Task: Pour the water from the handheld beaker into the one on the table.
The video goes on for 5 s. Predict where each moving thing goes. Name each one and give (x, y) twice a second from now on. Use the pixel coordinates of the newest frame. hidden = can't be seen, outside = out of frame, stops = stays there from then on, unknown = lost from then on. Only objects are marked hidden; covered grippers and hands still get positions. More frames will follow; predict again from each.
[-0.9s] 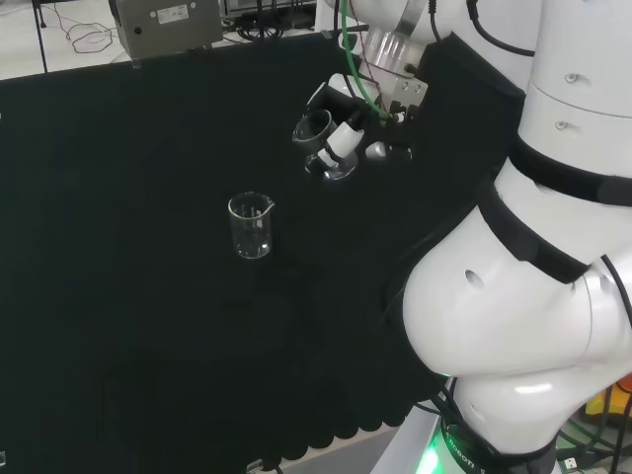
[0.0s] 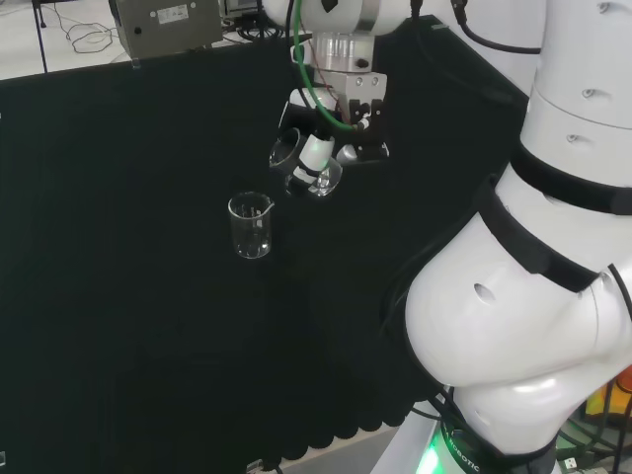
clear glass beaker: (305, 164) (302, 174) (299, 179) (299, 179) (295, 177) (292, 176) (289, 175) (288, 175) (286, 175) stops
robot's hand: (286, 175) (285, 188) (282, 195) (283, 195) (281, 193) stops

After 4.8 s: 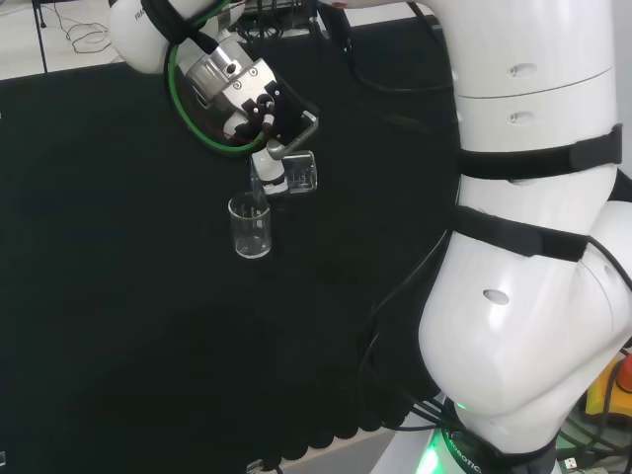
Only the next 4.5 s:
clear glass beaker: (283, 174) (281, 173) (279, 171) (278, 171) (277, 171) (276, 171) (273, 169) (276, 171) (278, 166) (278, 157)
robot's hand: (275, 193) (272, 193) (272, 191) (271, 190) (269, 192) (270, 190) (266, 189) (269, 190) (268, 187) (266, 177)

